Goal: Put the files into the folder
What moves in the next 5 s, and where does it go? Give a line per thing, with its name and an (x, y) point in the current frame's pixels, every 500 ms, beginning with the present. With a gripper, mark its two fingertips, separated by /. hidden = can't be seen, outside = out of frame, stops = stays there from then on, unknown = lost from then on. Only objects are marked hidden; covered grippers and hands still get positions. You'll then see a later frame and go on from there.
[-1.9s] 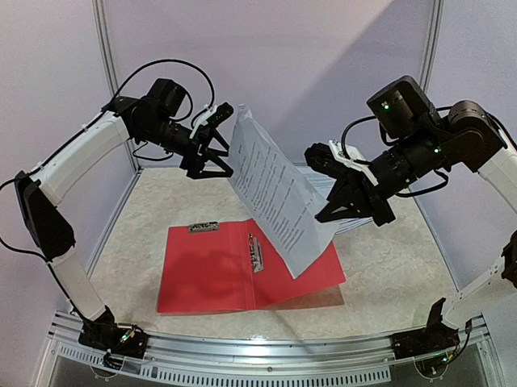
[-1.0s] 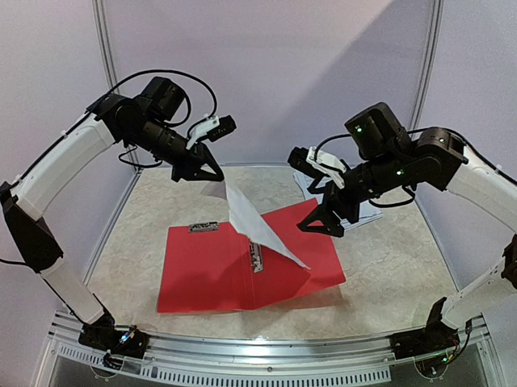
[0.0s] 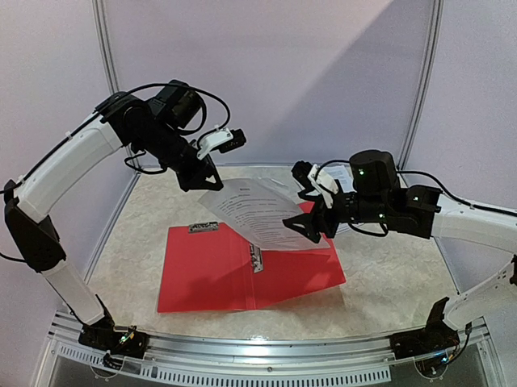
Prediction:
paper sheet with printed list: (260, 214) (280, 226) (299, 238) (299, 248) (296, 247) stops
robot's left gripper: (221, 188)/(221, 188) (217, 182)/(222, 194) (184, 189)/(197, 217) (172, 234)/(181, 263) (175, 234)/(183, 262) (175, 234)/(184, 262) (175, 234)/(184, 262) (177, 228)/(185, 256) (191, 197)/(201, 225) (198, 205)/(207, 233) (199, 205)/(207, 233)
robot's right gripper: (284, 223)/(298, 197) (294, 206)/(294, 206) (320, 212)/(320, 212) (315, 229)/(315, 229) (312, 227)/(312, 227) (308, 229)/(308, 229) (302, 226)/(316, 229) (324, 185)/(349, 185) (369, 186)/(380, 191) (365, 200)/(371, 205) (365, 201)/(373, 205)

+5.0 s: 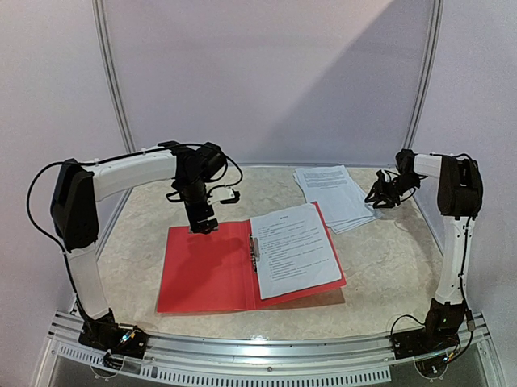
paper sheet with dense text: (335, 195) (333, 194) (331, 193) (328, 192) (326, 191) (335, 195) (353, 202) (395, 172) (353, 137) (307, 133) (311, 172)
paper sheet with short paragraph: (338, 198) (338, 198) (338, 198) (338, 198) (338, 198) (341, 199) (347, 203) (351, 205) stops
robot's left gripper: (199, 205)/(207, 233) (198, 205)/(207, 233) (198, 205)/(207, 233) (199, 205)/(207, 233) (199, 205)/(207, 233) (199, 205)/(207, 233) (197, 199)/(206, 227) (196, 193)/(206, 223) (202, 162)/(212, 193) (198, 112)/(211, 144) (215, 110)/(222, 145)
robot's right gripper: (365, 201)/(373, 205) (363, 196)/(367, 201) (362, 202)/(366, 207) (359, 201)/(361, 205) (355, 205)/(355, 205) (365, 197)/(366, 197) (372, 197)/(372, 197) (418, 160)/(418, 160) (377, 137)/(377, 137) (342, 133)/(342, 133) (336, 158)/(336, 158)

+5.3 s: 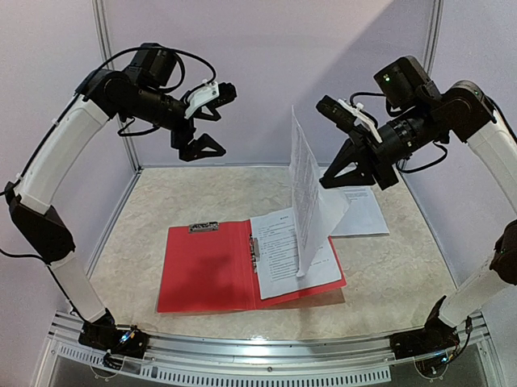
paper sheet with dense text: (313, 196) (293, 194) (293, 190) (291, 186) (277, 190) (265, 194) (261, 196) (262, 192) (285, 172) (303, 223) (298, 239)
robot's left gripper: (219, 120)/(224, 154) (223, 132)/(225, 166) (233, 126)/(236, 159) (258, 132)/(257, 151) (243, 152)/(243, 152) (232, 168)/(232, 168) (230, 168)/(230, 168) (231, 169)/(231, 169) (215, 142)/(225, 178) (159, 200)/(169, 229) (155, 239)/(165, 263)
robot's right gripper: (323, 184)/(323, 184) (322, 189)/(322, 189) (322, 190)/(322, 190) (321, 189)/(321, 189) (325, 201)/(322, 179) (296, 202)/(308, 171) (283, 196)/(296, 170) (281, 200)/(289, 188) (304, 171)/(304, 171) (316, 209)/(316, 209) (312, 227)/(312, 227)

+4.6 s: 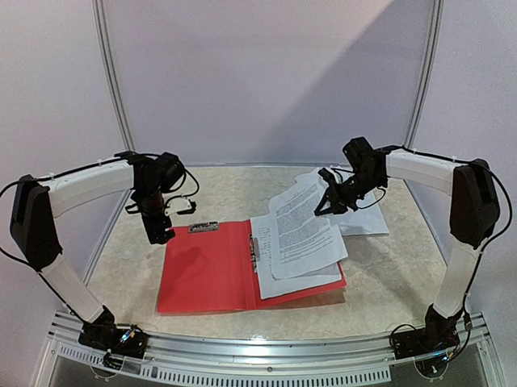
paper sheet with dense text: (305, 230) (297, 240) (293, 244) stops
robot's left gripper: (153, 215)/(163, 243) (157, 241)/(167, 264) (159, 242)/(170, 265) (160, 241)/(170, 264) (160, 241)/(170, 263) (160, 240)/(171, 262) (161, 239)/(171, 261) (161, 236)/(171, 259) (164, 217)/(174, 240) (173, 207)/(182, 232) (174, 210)/(183, 235)
robot's right gripper: (315, 214)/(316, 214) (310, 228)/(310, 228) (303, 232)/(303, 232) (302, 232)/(305, 234) (306, 230)/(316, 234) (311, 233)/(313, 234) (311, 235)/(313, 235) (310, 214)/(328, 216) (366, 190)/(386, 197) (375, 204)/(383, 212) (372, 203)/(373, 205)

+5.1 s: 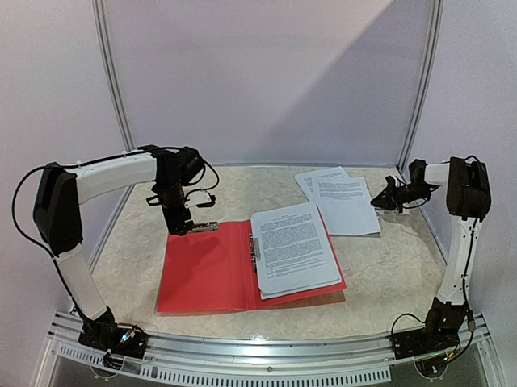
paper sheet with short paragraph: (345, 206) (336, 206) (326, 202) (325, 200) (333, 192) (320, 158) (266, 194) (249, 195) (247, 186) (278, 188) (298, 236)
robot's left gripper: (174, 210)/(183, 235) (174, 210)/(183, 235) (174, 210)/(183, 234) (174, 210)/(183, 235) (174, 207)/(183, 232) (171, 185)/(181, 214) (178, 159)/(183, 192) (199, 181)/(198, 186) (199, 183)/(199, 184) (171, 179)/(182, 206) (150, 231)/(163, 255)
robot's right gripper: (371, 202)/(372, 204) (362, 206)/(363, 209) (352, 202)/(354, 208) (343, 195)/(344, 197) (347, 181)/(347, 181) (308, 154)/(308, 154) (282, 197)/(282, 197) (276, 191)/(276, 191) (271, 183)/(271, 183) (304, 198)/(304, 198) (309, 224)/(309, 224)

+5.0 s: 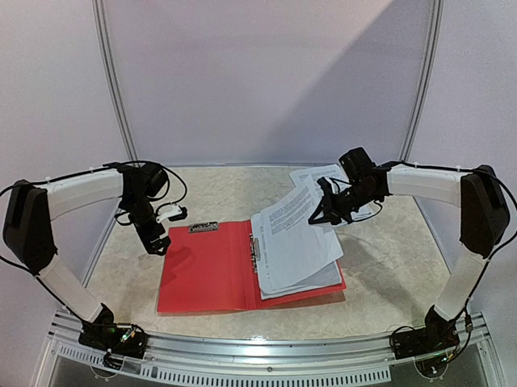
paper sheet with short paragraph: (299, 235) (293, 241) (292, 243) (293, 246) stops
robot's left gripper: (150, 230)/(163, 254) (155, 241)/(169, 262) (156, 241)/(169, 262) (156, 241)/(170, 261) (156, 238)/(169, 259) (159, 221)/(171, 244) (164, 215)/(174, 240) (168, 217)/(178, 242) stops
robot's right gripper: (309, 223)/(309, 223) (306, 230)/(306, 230) (302, 233)/(302, 233) (300, 231)/(311, 238) (314, 206)/(337, 211) (321, 210)/(342, 211) (364, 186)/(377, 195) (364, 200)/(370, 207) (362, 201)/(366, 207) (366, 200)/(372, 207) (365, 202)/(371, 209)

